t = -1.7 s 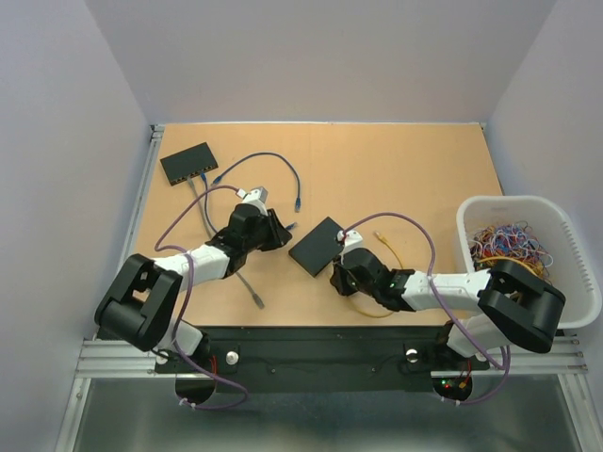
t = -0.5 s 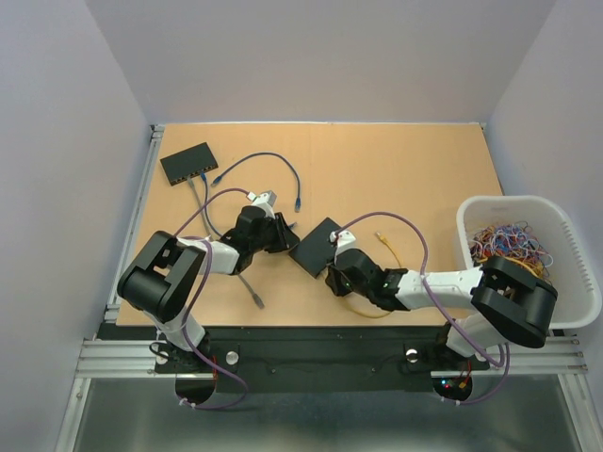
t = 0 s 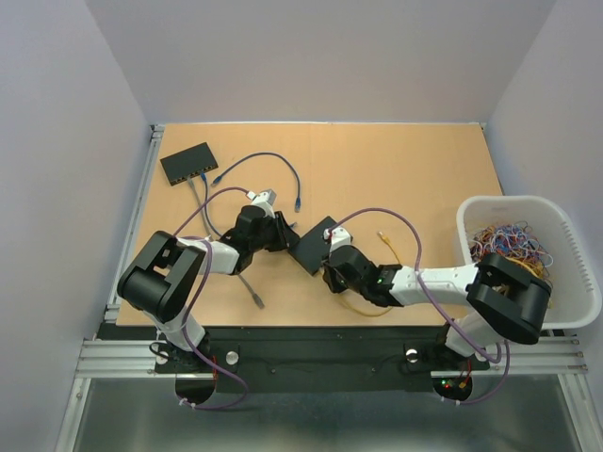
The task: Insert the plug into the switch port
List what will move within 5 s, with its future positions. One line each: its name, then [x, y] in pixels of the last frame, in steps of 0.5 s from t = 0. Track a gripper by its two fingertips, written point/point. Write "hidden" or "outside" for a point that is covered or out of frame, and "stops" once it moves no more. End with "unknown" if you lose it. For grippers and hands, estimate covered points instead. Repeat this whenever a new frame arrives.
black network switch: [318, 245] [325, 243] [328, 244] [321, 258] [313, 271] [313, 272] [312, 272] [305, 276] stops
robot's left gripper: [293, 238]/[299, 237] [300, 236]/[306, 236] [304, 237]/[310, 237] [301, 256]/[307, 256] [287, 274]/[293, 274] [289, 275]/[295, 275] [290, 273]/[297, 273] [281, 285]/[297, 285] [283, 259]/[301, 258] [281, 229]/[300, 230] [277, 230]/[291, 233]
robot's right gripper: [324, 275]/[327, 274] [324, 271]/[327, 270] [328, 270]/[331, 269] [328, 287]/[330, 285] [319, 302]/[320, 299] [317, 304]/[319, 301] [317, 304]/[319, 301] [316, 298]/[321, 292] [312, 279]/[332, 265] [324, 271]/[347, 264] [328, 271]/[351, 265]

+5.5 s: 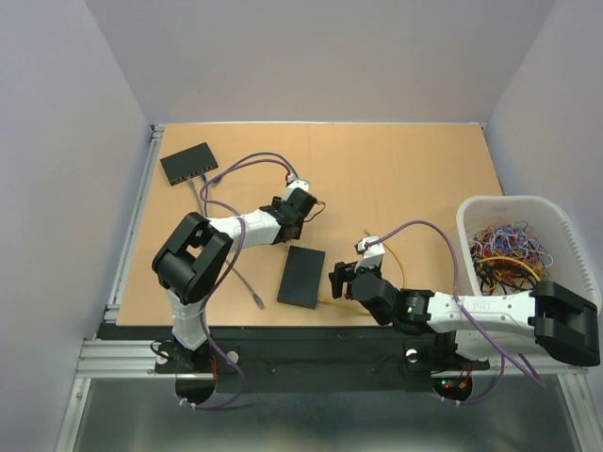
black network switch: [189, 164] [189, 164] [189, 164] [203, 175] [216, 187] [225, 191] stops
blue ethernet cable: [268, 160] [268, 160] [268, 160] [279, 166] [291, 172] [298, 175] stops
blue ethernet cable: [229, 234] [234, 228] [247, 213] [246, 231] [245, 250] [236, 257] [239, 264] [243, 270] stops
grey ethernet cable: [218, 248] [218, 248] [218, 248] [235, 263] [253, 279] [261, 285] [253, 282] stops
robot's left gripper: [276, 226]/[290, 229] [286, 223]/[287, 224] [297, 202]/[299, 203] [307, 226]/[309, 227] [289, 225]/[291, 225] [242, 215]/[244, 214] [213, 209]/[222, 203] [209, 204]/[226, 192] [223, 192]/[239, 181] [275, 189]/[293, 183] [270, 211]/[288, 208]
robot's right gripper: [329, 273]/[353, 266] [331, 273]/[354, 267] [327, 261]/[350, 255] [319, 257]/[335, 244] [317, 255]/[336, 243] [315, 253]/[338, 244] [317, 244]/[341, 237] [328, 232]/[352, 229] [302, 229]/[325, 224] [338, 207]/[363, 208] [337, 201]/[357, 202]

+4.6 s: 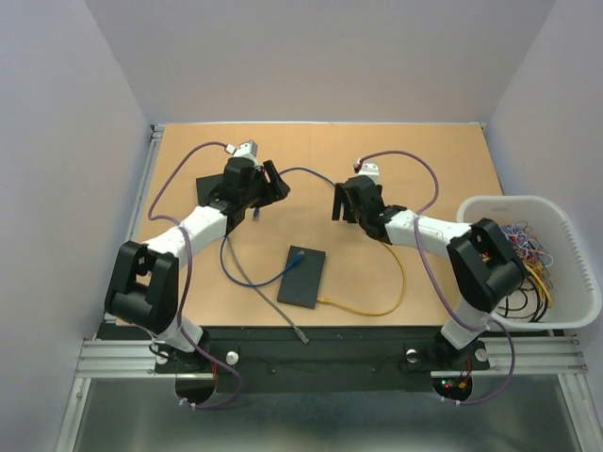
blue ethernet cable: [298, 175] [298, 175] [303, 179] [311, 186] [318, 192] [312, 195] [305, 199] [305, 200] [305, 206] [305, 215] [305, 210]
robot's left gripper: [271, 193]/[289, 188] [271, 219]/[289, 217] [273, 234]/[290, 232] [290, 246]/[304, 247] [318, 257]/[331, 261] [331, 249]/[345, 253] [338, 250]/[345, 252] [339, 251]/[342, 252] [333, 246]/[336, 247] [324, 230]/[328, 231] [329, 241]/[338, 246]
robot's right gripper: [337, 207]/[361, 208] [337, 199]/[355, 200] [340, 200]/[340, 200] [348, 207]/[348, 207] [352, 225]/[352, 225] [342, 231]/[342, 231] [337, 230]/[337, 230] [336, 233]/[336, 233] [340, 233]/[340, 233] [335, 255]/[335, 255] [338, 245]/[338, 245]

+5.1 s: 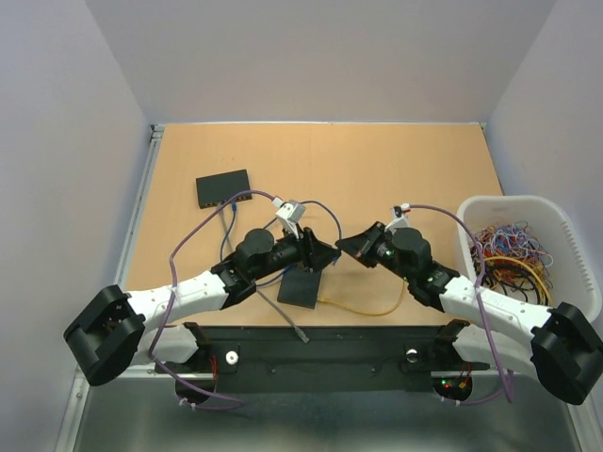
blue ethernet cable: [305, 207] [307, 210] [309, 206] [310, 205] [314, 229] [310, 254] [303, 259] [301, 260] [299, 261] [303, 263] [322, 273]
robot's left gripper: [331, 246]/[340, 251] [337, 255]/[342, 258] [338, 258]/[340, 260] [339, 250]/[339, 250] [320, 278]/[320, 278] [310, 299]/[310, 299] [306, 301]/[306, 301] [304, 297]/[304, 297] [295, 302]/[295, 302] stops
robot's right gripper: [337, 242]/[337, 242] [339, 243]/[339, 243] [339, 240]/[339, 240] [325, 223]/[345, 226] [341, 246]/[352, 219] [315, 297]/[309, 271] [298, 305]/[295, 287] [298, 302]/[297, 282] [298, 292]/[301, 268] [293, 304]/[295, 281] [297, 295]/[297, 295]

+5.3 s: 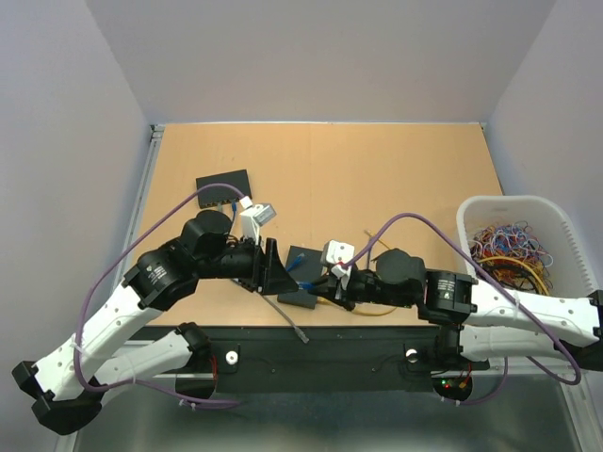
blue ethernet cable: [332, 278] [343, 289] [339, 296] stops
robot's left gripper: [287, 281]/[297, 287] [281, 252]/[288, 258] [293, 246]/[301, 250] [296, 247]/[301, 249] [294, 247]/[299, 249] [296, 248]/[297, 249] [298, 249]/[298, 249] [292, 252]/[292, 252] stops
robot's right gripper: [307, 287]/[307, 286] [306, 283]/[307, 281] [303, 269]/[304, 268] [299, 270]/[300, 268] [298, 267]/[299, 266] [298, 265]/[299, 264] [299, 261]/[300, 260] [294, 254]/[304, 246] [293, 261]/[302, 252] [294, 262]/[301, 256] [293, 261]/[296, 259]

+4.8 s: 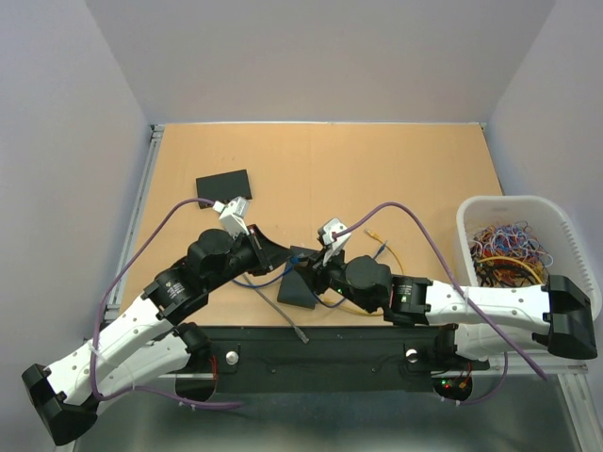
black network switch: [301, 277] [301, 277] [301, 277] [301, 277] [301, 277] [301, 277] [301, 277] [299, 276] [298, 274] [295, 273] [291, 270]
yellow ethernet cable: [384, 293] [384, 293] [385, 293] [388, 294] [390, 297] [391, 299] [391, 299] [389, 302] [384, 308] [377, 315] [369, 318]
blue ethernet cable: [338, 295] [339, 294] [349, 294] [383, 294] [386, 299] [387, 302] [386, 302] [385, 301] [385, 301] [385, 302] [381, 301]
blue ethernet cable: [244, 271] [244, 271] [244, 271] [244, 271] [244, 271] [244, 271] [244, 271] [241, 272] [237, 272] [234, 270] [231, 266]
robot's left gripper: [291, 252]/[291, 252] [291, 251]/[291, 251] [286, 250]/[298, 249] [279, 243]/[294, 242] [275, 250]/[290, 247] [280, 251]/[294, 249] [287, 252]/[299, 251] [292, 249]/[303, 249] [296, 246]/[306, 246] stops
robot's right gripper: [293, 262]/[298, 258] [293, 261]/[295, 259] [306, 265]/[308, 263] [342, 256]/[345, 255] [340, 273]/[343, 272] [330, 282]/[333, 281] [328, 283]/[330, 281] [325, 285]/[327, 283] [323, 287]/[325, 286] [321, 290]/[323, 289] [316, 290]/[318, 288]

